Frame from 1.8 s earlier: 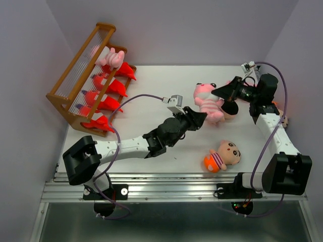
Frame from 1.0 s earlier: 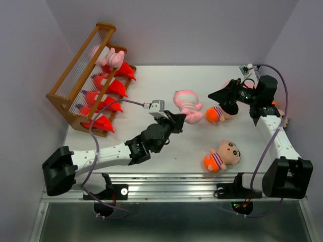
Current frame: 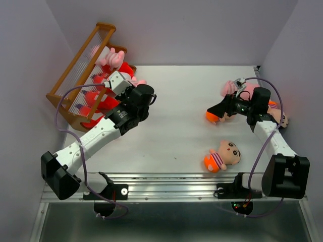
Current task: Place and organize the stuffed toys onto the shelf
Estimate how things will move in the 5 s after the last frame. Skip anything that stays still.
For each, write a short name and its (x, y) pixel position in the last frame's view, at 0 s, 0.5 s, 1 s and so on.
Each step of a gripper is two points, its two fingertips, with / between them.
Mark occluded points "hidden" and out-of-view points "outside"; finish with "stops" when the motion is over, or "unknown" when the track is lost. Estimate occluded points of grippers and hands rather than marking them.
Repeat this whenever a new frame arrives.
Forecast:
pink striped plush toy: (127, 82) (107, 81) (98, 80) (99, 78) (100, 76) (100, 75) stops
robot's left gripper: (131, 88)/(131, 88) (116, 83)/(116, 83) (107, 79)/(107, 79) (108, 80)/(108, 80) (108, 77)/(108, 77) (109, 74)/(109, 74) (105, 72)/(105, 72) (105, 72)/(105, 72) (106, 76)/(107, 75) (104, 83)/(113, 71) (103, 79)/(114, 67)

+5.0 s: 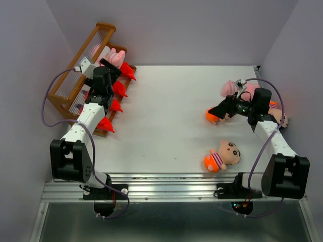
pink striped plush toy: (239, 90) (239, 90) (239, 90) (239, 90) (237, 93) (220, 106) (218, 116) (202, 116) (188, 117) (201, 127) (197, 123)
boy doll with orange shorts: (222, 111) (222, 111) (222, 111) (222, 111) (221, 118) (221, 123) stops
robot's left gripper: (104, 80)/(115, 67) (116, 85)/(130, 81) (122, 116)/(135, 117) (121, 120)/(135, 121) (135, 124)/(146, 127) (170, 126)/(181, 129) (203, 128)/(214, 131) (209, 131)/(209, 131) (188, 128)/(188, 128) (190, 136)/(190, 136) (189, 130)/(189, 130)
robot's right gripper: (208, 110)/(215, 107) (211, 111)/(220, 106) (237, 84)/(251, 88) (243, 84)/(255, 88) (246, 91)/(246, 91) (227, 96)/(227, 96) (224, 108)/(224, 108) (221, 114)/(225, 109) (222, 106)/(230, 101) (213, 104)/(222, 105) (211, 108)/(223, 111)

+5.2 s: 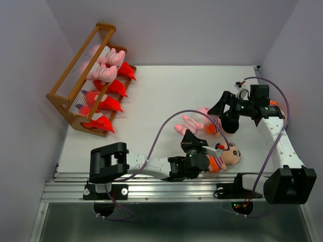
pink striped plush toy: (196, 122) (198, 118) (204, 109) (205, 110) (205, 111) (204, 114) (204, 115) (204, 114) (205, 106) (206, 102) (197, 102)
robot's left gripper: (189, 130)/(189, 130) (193, 129)/(193, 129) (196, 128)/(210, 141) (183, 120)/(198, 128) (186, 127)/(198, 134) (182, 125)/(193, 131) (188, 127)/(195, 130) (184, 119)/(192, 122) (187, 116)/(195, 119) (190, 116)/(197, 118) (193, 116)/(193, 116)
robot's right gripper: (208, 112)/(218, 116) (208, 113)/(208, 113) (214, 104)/(214, 104) (215, 103)/(215, 103) (213, 105)/(213, 105) (213, 107)/(213, 107) (213, 108)/(213, 108) (213, 106)/(213, 106) (215, 99)/(215, 99) stops

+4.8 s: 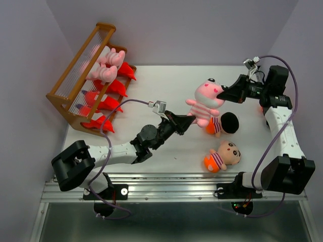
pink striped plush toy: (206, 102) (182, 103) (158, 104) (133, 103) (106, 96) (94, 94) (88, 91) stops
robot's left gripper: (194, 115)/(194, 115) (179, 114)/(179, 114) (156, 120)/(156, 120) (131, 114)/(131, 114) (105, 107)/(105, 107) (102, 105)/(102, 105) (91, 101)/(91, 101) (91, 98)/(91, 98) (93, 98)/(93, 98) (95, 98)/(95, 97) (97, 106)/(97, 94)
robot's right gripper: (216, 95)/(216, 95) (213, 101)/(217, 97) (213, 110)/(221, 110) (213, 110)/(223, 109) stops

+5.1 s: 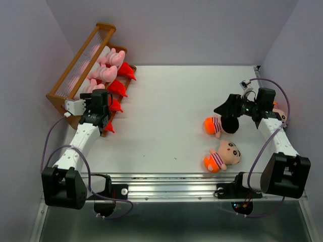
boy doll with orange shorts: (222, 124) (222, 124) (222, 124) (222, 124) (219, 125) (212, 126) (210, 135) (209, 136) (203, 135) (190, 126) (196, 124)
robot's left gripper: (97, 106)/(97, 94) (99, 108)/(100, 91) (106, 109)/(117, 100) (130, 122)/(142, 124) (159, 139)/(169, 146) (177, 133)/(189, 137) (201, 137)/(209, 144) (203, 138)/(207, 142) (202, 141)/(202, 141) (187, 133)/(187, 133) (196, 134)/(196, 134)
robot's right gripper: (214, 110)/(224, 109) (214, 110)/(224, 108) (215, 112)/(225, 108) (225, 113)/(240, 111) (228, 120)/(228, 120) (217, 120)/(217, 120) (213, 127)/(213, 127) (214, 127)/(214, 127) (213, 132)/(216, 122) (214, 116)/(222, 112) (204, 113)/(214, 116)

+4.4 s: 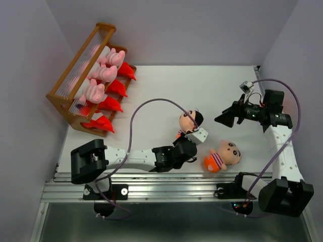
boy doll with orange shorts: (189, 126) (195, 124) (201, 123) (207, 120) (205, 119) (205, 122) (205, 124) (206, 124) (175, 87) (142, 48) (114, 28)
robot's left gripper: (187, 134)/(187, 134) (195, 134)/(195, 134) (199, 133)/(199, 133) (199, 131)/(214, 145) (188, 136)/(199, 144) (188, 133)/(199, 140) (193, 133)/(201, 138) (198, 134)/(198, 134) (172, 108)/(172, 108) (141, 57)/(141, 57) (123, 35)/(123, 35)
robot's right gripper: (215, 118)/(222, 112) (207, 112)/(216, 114) (207, 116)/(208, 116) (213, 112)/(213, 112) (212, 111)/(212, 111) (212, 115)/(212, 114) (211, 117)/(211, 116) (211, 119)/(212, 113) (215, 112)/(226, 106) (216, 114)/(229, 111) (217, 113)/(230, 110)

